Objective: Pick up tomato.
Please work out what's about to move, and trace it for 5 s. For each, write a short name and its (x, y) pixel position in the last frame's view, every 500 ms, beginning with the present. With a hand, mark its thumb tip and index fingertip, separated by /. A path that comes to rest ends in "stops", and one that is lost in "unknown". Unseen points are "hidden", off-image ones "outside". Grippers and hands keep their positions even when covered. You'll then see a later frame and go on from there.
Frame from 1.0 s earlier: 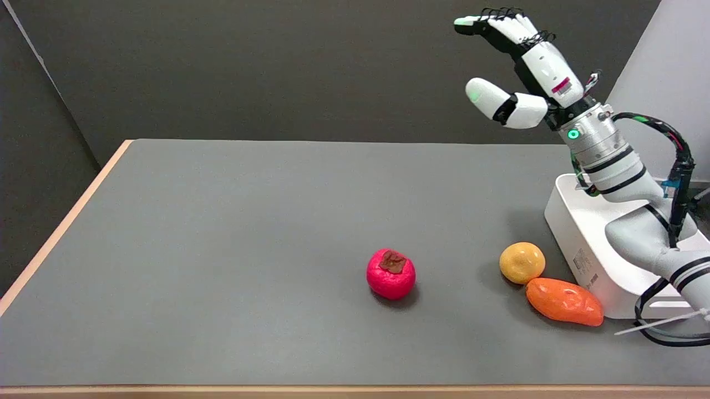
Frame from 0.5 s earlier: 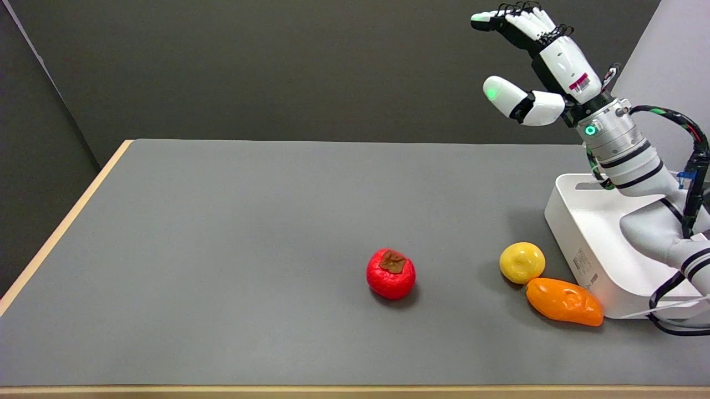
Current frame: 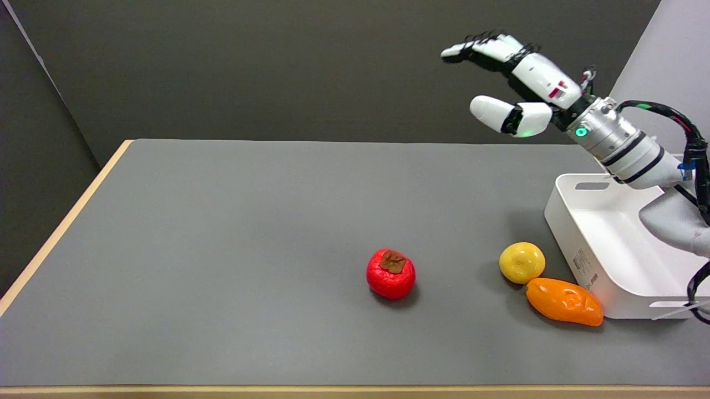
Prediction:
white five-fingered robot hand: (473, 104)/(443, 55) (433, 151)/(397, 106) (404, 224)/(365, 172) (397, 285)/(344, 222) (393, 296)/(341, 236) (389, 307)/(337, 249) (391, 309)/(343, 253) (393, 310)/(348, 258) (397, 299)/(356, 264) (398, 296)/(358, 263) (402, 301)/(368, 259)

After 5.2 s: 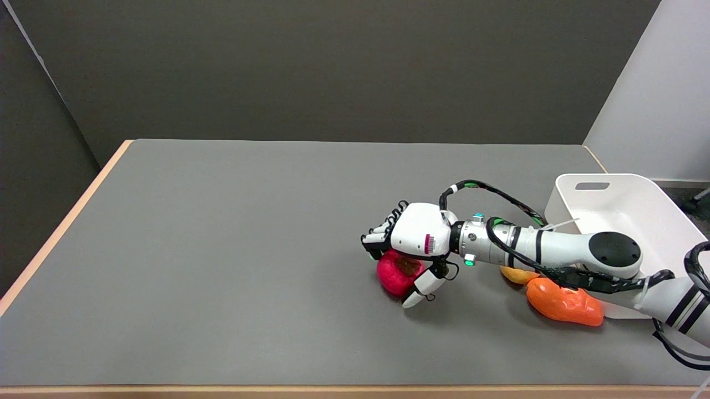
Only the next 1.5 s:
red tomato: (402, 272) (405, 237) (455, 167) (506, 96)
white five-fingered robot hand: (404, 306)/(374, 257) (404, 274)/(380, 219) (444, 202)/(434, 144) (485, 131)/(488, 69)

